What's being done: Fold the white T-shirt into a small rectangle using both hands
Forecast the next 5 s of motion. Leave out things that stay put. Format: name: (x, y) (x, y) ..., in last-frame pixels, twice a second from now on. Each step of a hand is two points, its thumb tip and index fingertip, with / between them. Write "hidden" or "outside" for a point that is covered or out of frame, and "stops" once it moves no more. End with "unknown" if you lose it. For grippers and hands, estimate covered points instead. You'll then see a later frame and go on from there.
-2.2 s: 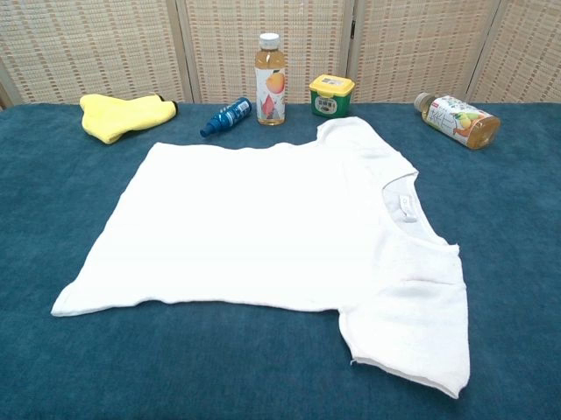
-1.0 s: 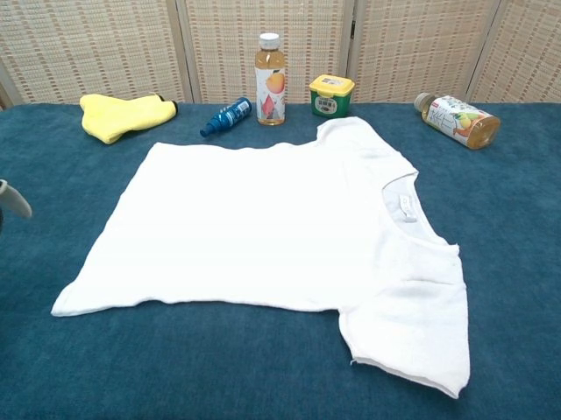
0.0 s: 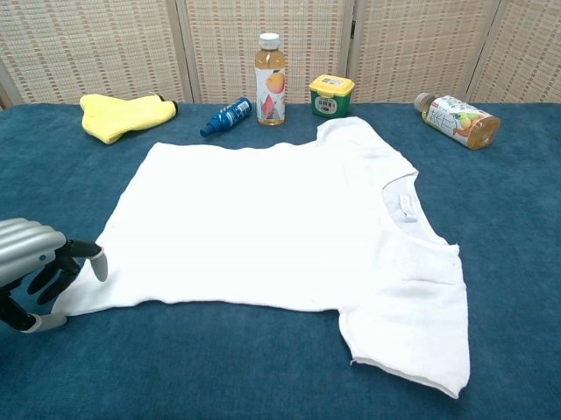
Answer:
left robot hand: (65, 318)/(103, 279) (76, 311)/(110, 275) (81, 302)/(103, 273) (87, 286)/(103, 273) (92, 273)/(103, 269) (91, 271)/(100, 267) (89, 272)/(98, 268) (87, 273)/(95, 268) (85, 272)/(92, 267) stops
right robot hand: outside outside outside outside outside (559, 284)/(543, 238) (534, 303)/(517, 265) (492, 328)/(478, 300) (468, 325)/(459, 302) (456, 321)/(447, 302) (450, 318)/(441, 307)

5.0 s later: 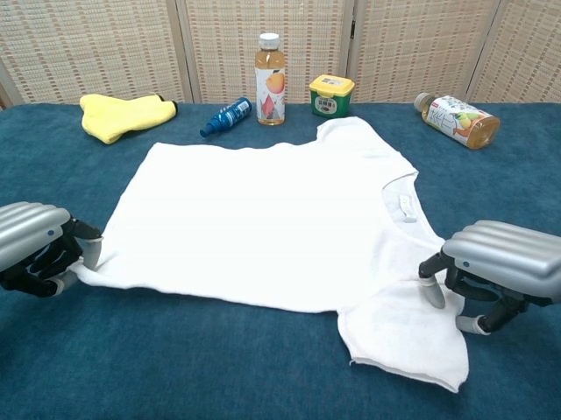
white T-shirt: (284, 235) (283, 234) (283, 231) (287, 235) (293, 261) (294, 293) (292, 312) (291, 305) (288, 296) (282, 287) (276, 278)
left robot hand: (81, 272)/(89, 268) (75, 266)/(84, 262) (49, 251)/(57, 245) (11, 255)/(15, 248) (0, 271)/(0, 262) outside outside outside (25, 249)/(33, 244) (50, 236)/(58, 232) (72, 225)/(80, 221)
right robot hand: (450, 318)/(441, 307) (446, 304)/(439, 297) (459, 285)/(451, 276) (513, 282)/(508, 270) (559, 295)/(559, 282) outside outside outside (559, 304)/(558, 293) (530, 287)/(525, 276) (495, 265)/(489, 255)

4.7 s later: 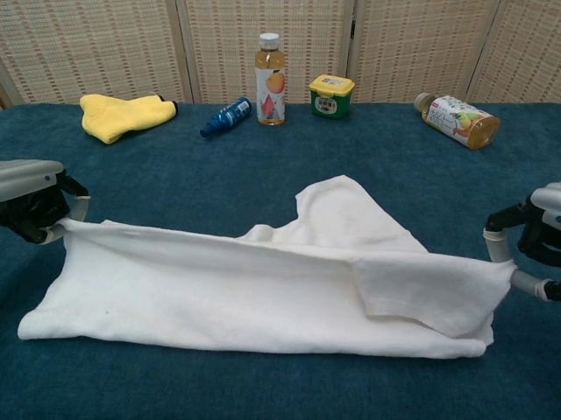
white T-shirt: (280, 283) (273, 275) (275, 283) (277, 280) (273, 276) (263, 274) stops
left robot hand: (67, 228)/(75, 224) (75, 223)/(84, 220) (69, 234)/(106, 178) (41, 221)/(73, 150) (28, 219)/(58, 144) (20, 220)/(49, 144) (11, 223)/(40, 147) (7, 222)/(35, 146) (4, 219)/(31, 142) (5, 220)/(34, 142) (1, 223)/(28, 146)
right robot hand: (509, 275)/(504, 264) (486, 259)/(479, 249) (471, 251)/(462, 242) (451, 218)/(443, 213) (440, 203)/(432, 199) (413, 201)/(406, 196) (402, 203)/(396, 197) (406, 211)/(384, 169) (418, 217)/(384, 165) (424, 259)/(390, 228) (412, 261)/(392, 248)

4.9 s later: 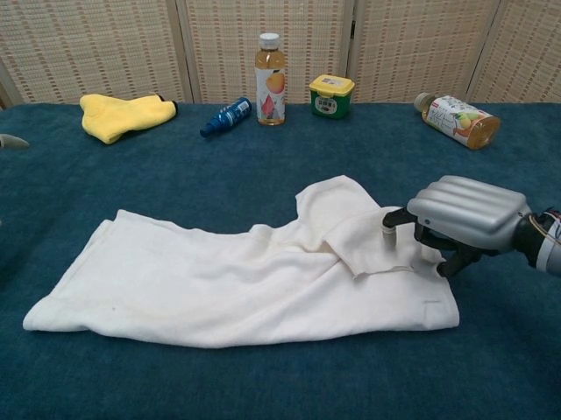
left robot hand: (1, 223)/(29, 146) (0, 225)/(25, 147) (0, 221)/(18, 143) (0, 223)/(10, 145) (0, 227)/(4, 149) outside outside (13, 216)/(53, 163) (42, 231)/(85, 198) (67, 246)/(110, 219) (74, 255)/(116, 230)
right robot hand: (414, 263)/(390, 248) (406, 253)/(398, 249) (385, 196)/(378, 190) (371, 178)/(365, 172) (363, 172)/(358, 166) (355, 170)/(341, 146) (369, 144)/(348, 104) (429, 124)/(400, 75) (501, 136)/(466, 81) (519, 139)/(481, 83) (530, 143)/(494, 87)

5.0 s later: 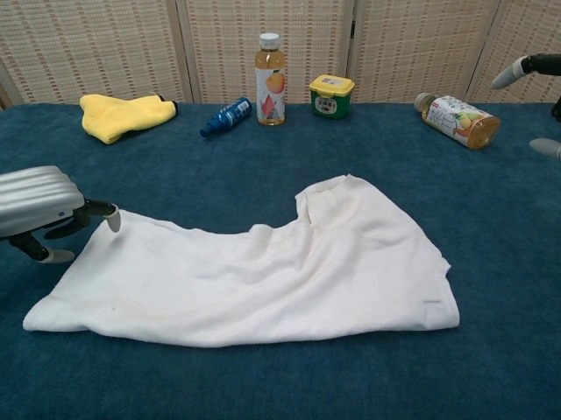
left robot hand: (74, 255)/(116, 230) (74, 253)/(116, 226) (73, 255)/(115, 228) (72, 255)/(114, 227) (71, 254)/(115, 226) (69, 254)/(113, 226) (69, 255)/(115, 225) (69, 255)/(117, 223) (69, 256)/(119, 222) (70, 257)/(123, 223) (76, 263)/(131, 235)
right robot hand: (530, 143)/(494, 87) (479, 169)/(444, 128) (397, 185)/(373, 158) (365, 190)/(345, 168) (359, 188)/(347, 177) (369, 179)/(360, 172) (388, 196)/(379, 187) (410, 243)/(399, 234) (432, 208)/(397, 170) (459, 167)/(409, 108) (473, 167)/(424, 105)

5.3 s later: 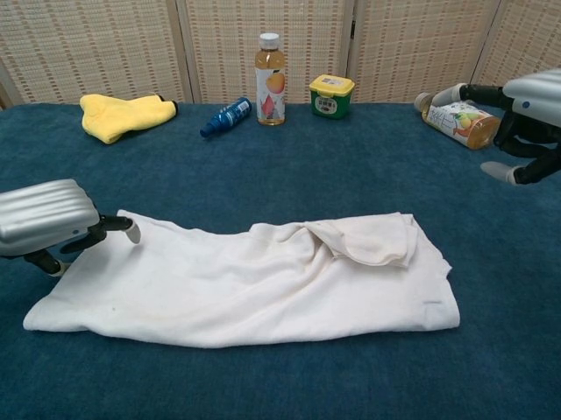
white T-shirt: (252, 280) (252, 280) (252, 280) (240, 278) (212, 275) (198, 275) (217, 271) (250, 271) (269, 273) (284, 274) (293, 276)
left robot hand: (80, 266)/(137, 241) (82, 263)/(119, 254) (85, 257)/(104, 253) (67, 249)/(76, 246) (21, 241)/(30, 236) (10, 234)/(20, 230) (79, 205)/(91, 201) (177, 199)/(189, 195) (263, 219)/(274, 217) (313, 219)/(323, 215) (338, 231)/(360, 217)
right robot hand: (481, 166)/(433, 103) (487, 170)/(438, 106) (487, 172)/(439, 107) (489, 171)/(440, 106) (493, 167)/(444, 100) (501, 155)/(454, 85) (536, 132)/(493, 58) (559, 112)/(532, 38) (559, 107)/(549, 32) outside outside

